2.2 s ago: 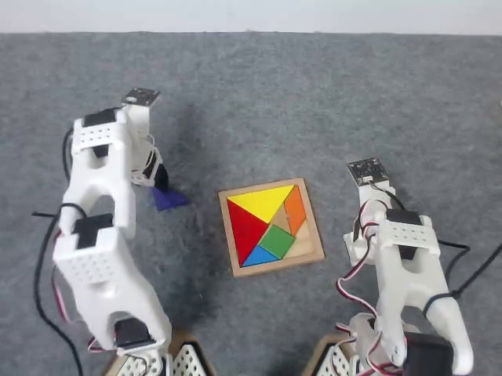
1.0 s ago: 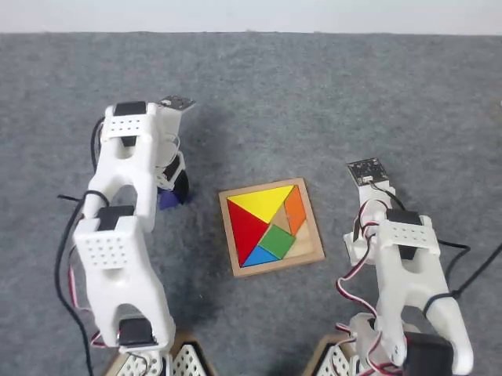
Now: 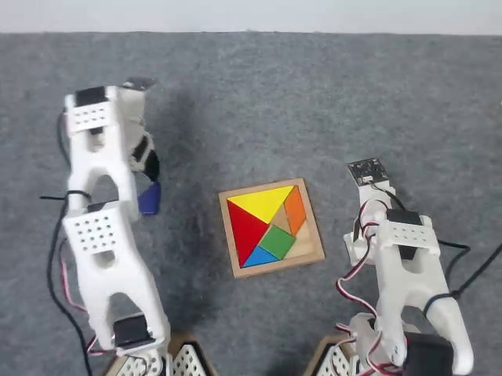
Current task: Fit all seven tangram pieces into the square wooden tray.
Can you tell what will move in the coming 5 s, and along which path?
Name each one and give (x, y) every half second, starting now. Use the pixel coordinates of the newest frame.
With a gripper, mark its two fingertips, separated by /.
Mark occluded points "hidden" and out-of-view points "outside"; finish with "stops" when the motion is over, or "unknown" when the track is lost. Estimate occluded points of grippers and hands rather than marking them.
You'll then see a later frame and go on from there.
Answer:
purple triangle piece: (149, 201) (146, 202) (144, 206) (146, 206) (146, 206) (149, 203) (148, 202) (147, 201) (146, 201) (68, 238) (21, 260)
left gripper: (154, 181)/(128, 177) (155, 211)/(131, 195) (159, 219)/(133, 200) (147, 203)/(132, 193) (154, 228)/(130, 205) (155, 222)/(133, 203) (151, 220)/(133, 201) (159, 215)/(135, 196) (167, 209)/(137, 192) (144, 196)/(118, 183) (107, 203)/(86, 198)

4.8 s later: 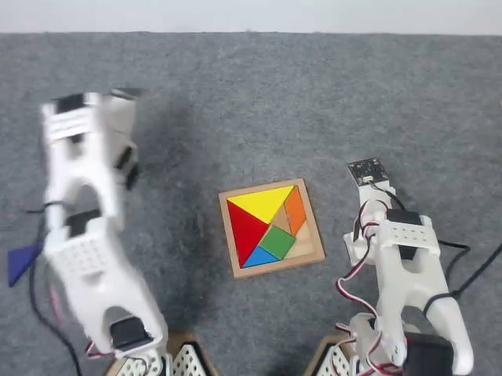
purple triangle piece: (21, 261) (22, 260) (29, 256) (62, 242) (95, 228) (172, 221) (166, 218) stops
left gripper: (129, 189)/(107, 177) (73, 225)/(54, 229) (36, 253)/(19, 266) (74, 243)/(54, 244) (112, 234)/(88, 222) (181, 229)/(166, 211) (162, 235)/(143, 215) (133, 227)/(109, 215) outside outside outside
right gripper: (363, 228)/(375, 225) (363, 228)/(375, 225) (363, 228)/(375, 225) (363, 228)/(375, 225) (363, 228)/(375, 225) (363, 228)/(375, 225) (363, 228)/(375, 225) (363, 228)/(375, 225) (320, 220)/(333, 215) (220, 209)/(231, 197) (173, 225)/(175, 204)

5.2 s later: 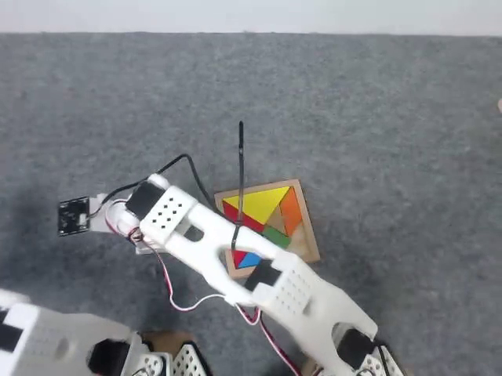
purple triangle piece: (163, 217) (163, 217) (166, 219) (173, 220) (174, 218) (176, 216) (184, 217) (199, 220) (206, 228) stops
right gripper: (154, 231)/(153, 207) (162, 227)/(159, 204) (169, 226)/(164, 208) (176, 228)/(169, 210) (177, 226)/(171, 209) (178, 224)/(174, 207) (183, 223)/(183, 207) (194, 223)/(204, 210) (198, 224)/(212, 212) (193, 228)/(213, 212) (184, 244)/(210, 222)

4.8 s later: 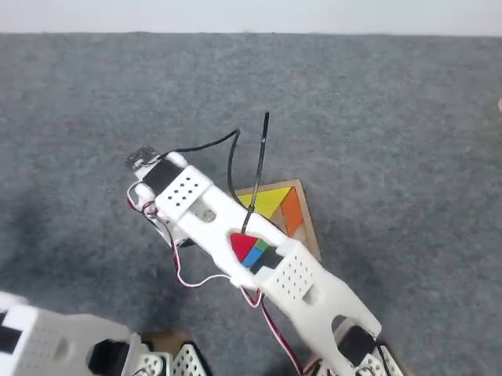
purple triangle piece: (206, 231) (205, 230) (204, 229) (204, 227) (203, 224) (203, 222) (203, 222) (203, 221) (203, 222) (221, 207) (262, 202)
right gripper: (187, 244)/(211, 222) (181, 244)/(209, 222) (182, 243)/(212, 226) (184, 240)/(212, 227) (187, 225)/(209, 220) (189, 216)/(208, 213) (185, 209)/(204, 207) (192, 216)/(209, 215) (197, 215)/(209, 215) (215, 199)/(227, 199) (256, 193)/(268, 193)

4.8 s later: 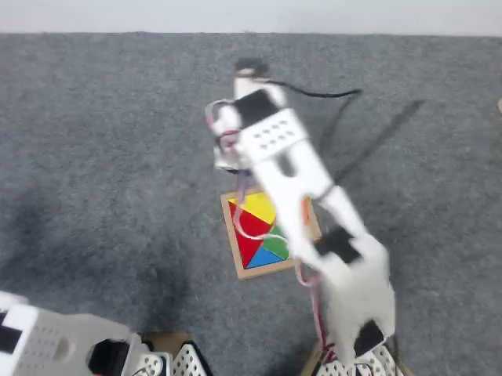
purple triangle piece: (242, 185) (291, 229) (278, 232) (271, 235) (288, 238) (306, 244) (312, 248) (310, 250) (308, 251) stops
right gripper: (237, 175)/(249, 175) (285, 219)/(297, 220) (273, 222)/(285, 223) (266, 225)/(278, 226) (283, 226)/(295, 229) (298, 227)/(314, 230) (310, 228)/(328, 232) (315, 232)/(332, 236) (314, 232)/(330, 236) (312, 228)/(330, 233) (305, 245)/(323, 245)

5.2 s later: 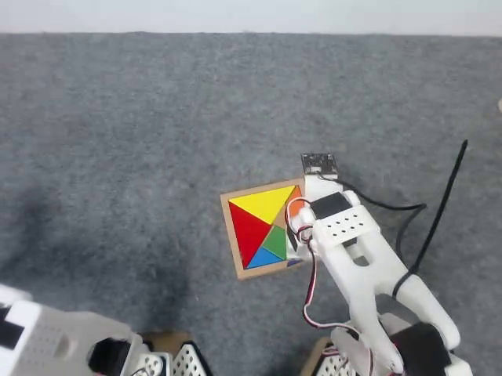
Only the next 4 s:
purple triangle piece: (305, 250) (304, 248) (304, 245) (303, 241) (302, 237) stops
left gripper: outside outside outside outside outside (98, 252)/(64, 243) (128, 240)/(96, 234) (157, 227)/(127, 224) (163, 225)/(133, 222)
right gripper: (303, 246)/(320, 244) (303, 252)/(320, 251) (304, 269)/(320, 262) (315, 263)/(332, 260) (326, 258)/(344, 257) (337, 252)/(356, 254) (359, 249)/(381, 253) (380, 246)/(406, 252) (384, 245)/(411, 252)

